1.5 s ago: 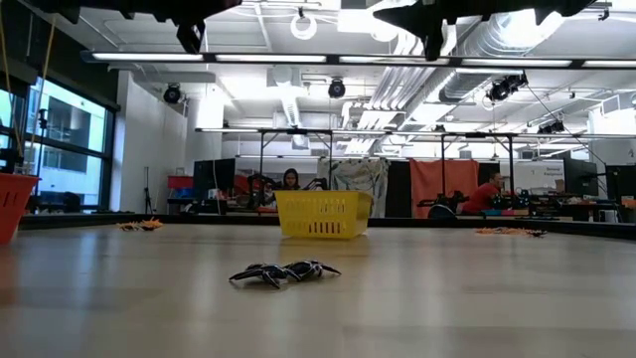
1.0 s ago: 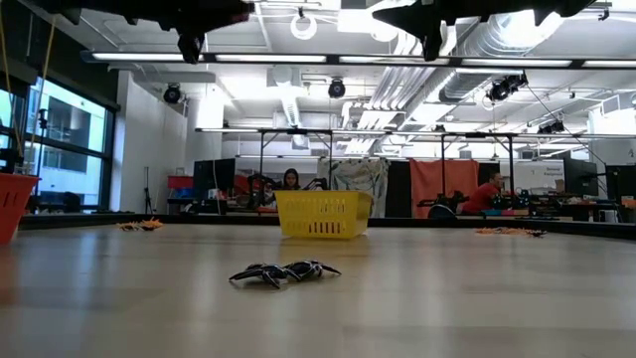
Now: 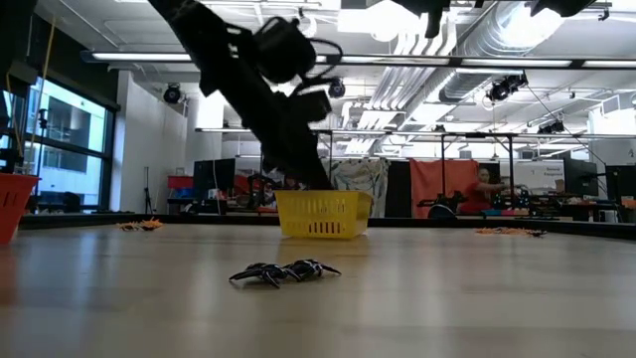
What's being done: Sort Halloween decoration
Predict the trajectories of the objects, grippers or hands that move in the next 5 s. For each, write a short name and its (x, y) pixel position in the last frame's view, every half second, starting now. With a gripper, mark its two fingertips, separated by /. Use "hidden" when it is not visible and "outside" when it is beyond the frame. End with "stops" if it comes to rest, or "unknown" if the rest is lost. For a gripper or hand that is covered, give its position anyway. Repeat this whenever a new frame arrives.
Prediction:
small black toy spider: (537, 234) (537, 234) (537, 234) (537, 234) (537, 234) (537, 234) (537, 234) (537, 234) (534, 232) (476, 154) hidden
robot's left gripper: (329, 192)/(330, 192) (325, 209)/(330, 207) (322, 140)/(331, 130) (281, 11)/outside outside outside outside outside (270, 1)/outside outside outside
robot's right gripper: outside outside outside outside (401, 88)/(414, 99) (506, 184)/(526, 184) (528, 231)/(553, 233) (526, 234)/(549, 236) (531, 234)/(532, 234) (484, 182)/(485, 182) outside

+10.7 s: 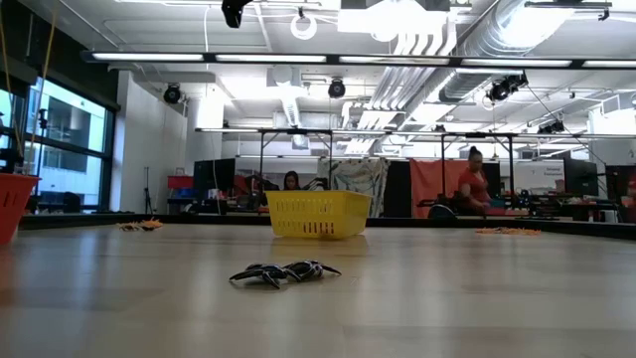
robot's left gripper: outside outside outside outside outside outside outside outside outside (259, 17)/(267, 5) (174, 153)/(186, 151)

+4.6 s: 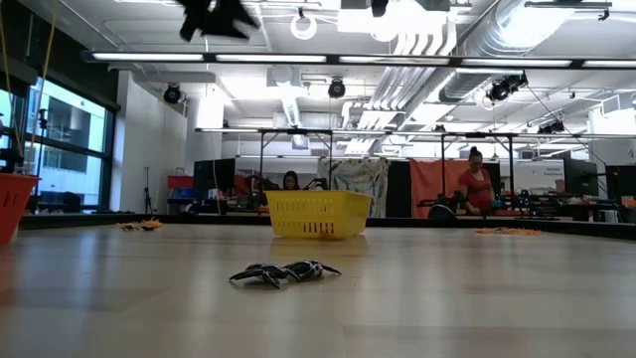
small black toy spider: (147, 228) (147, 228) (147, 228) (149, 227) (152, 225) (176, 183) (234, 77) hidden hidden hidden hidden
robot's left gripper: (246, 44)/(255, 35) (165, 172)/(176, 170) (153, 215)/(165, 215) (145, 231)/(157, 232) (148, 231)/(157, 232) (160, 215)/(168, 215) (245, 105)/(249, 96) outside outside outside outside

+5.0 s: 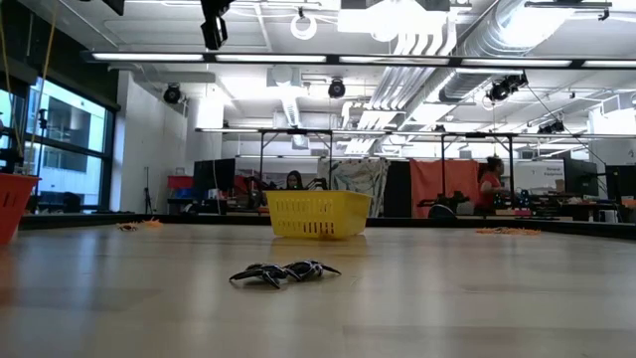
robot's left gripper: outside outside outside outside outside outside outside outside (263, 2)/outside (262, 13)/outside (153, 159)/(170, 153)
robot's right gripper: outside outside outside outside outside outside outside outside outside (284, 5)/(296, 5) (328, 87)/(339, 92)

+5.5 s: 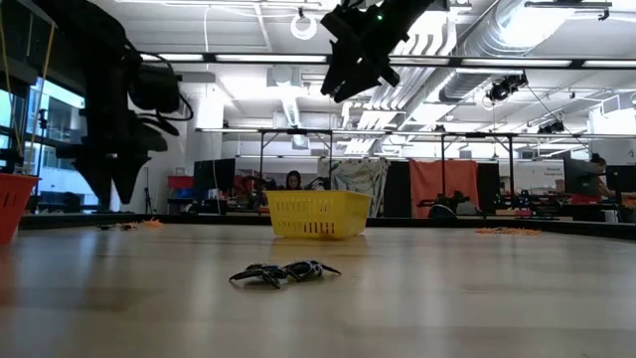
small black toy spider: (104, 227) (104, 227) (104, 227) (106, 227) (108, 227) (104, 227) (100, 228) (98, 228) (109, 227) (123, 227) (126, 227)
robot's left gripper: (107, 204)/(125, 204) (92, 228)/(107, 232) (98, 228)/(112, 232) (105, 229)/(119, 232) (108, 230)/(115, 231) (116, 217)/(120, 217) (119, 206)/(123, 206) (96, 212)/(112, 212) (79, 229)/(104, 229) (97, 228)/(121, 226) (115, 224)/(137, 221)
robot's right gripper: (324, 93)/(336, 100) (324, 93)/(336, 100) (320, 88)/(332, 96) (318, 86)/(330, 94) (315, 81)/(327, 89) stops

